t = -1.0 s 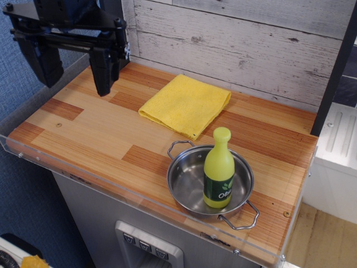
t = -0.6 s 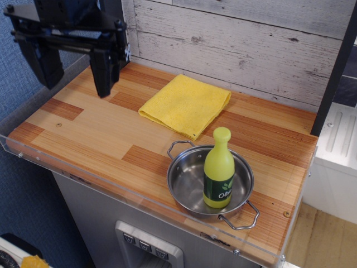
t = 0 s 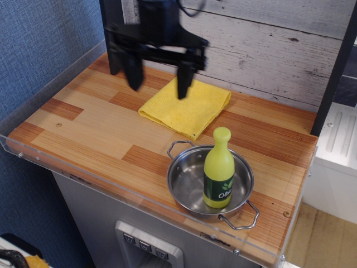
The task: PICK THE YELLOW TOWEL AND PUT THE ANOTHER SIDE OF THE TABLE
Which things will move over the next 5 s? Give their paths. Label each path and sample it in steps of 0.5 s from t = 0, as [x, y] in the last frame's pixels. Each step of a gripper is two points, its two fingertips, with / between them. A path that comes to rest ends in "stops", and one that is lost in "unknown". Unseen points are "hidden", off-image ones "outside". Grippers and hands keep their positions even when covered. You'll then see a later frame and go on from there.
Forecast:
yellow folded towel: [186, 106] [186, 106] [186, 106] [186, 106] [189, 106] [208, 111] [229, 118] [247, 126] [257, 132] [256, 134] [253, 131]
black robot gripper: [136, 90]/[181, 99] [181, 94]/[205, 99] [197, 102]/[204, 103] [189, 104]/[195, 104] [187, 109]/[194, 111] [207, 114]/[213, 116] [228, 122]/[235, 123] [246, 129]/[253, 130] [256, 136]/[263, 137] [252, 125]/[272, 128] [244, 103]/[284, 107]

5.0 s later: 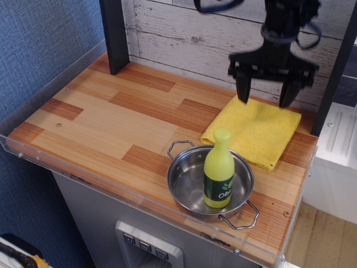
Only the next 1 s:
black robot gripper: [244, 103]/[284, 107] [217, 82]/[259, 88] [163, 60]/[207, 65]

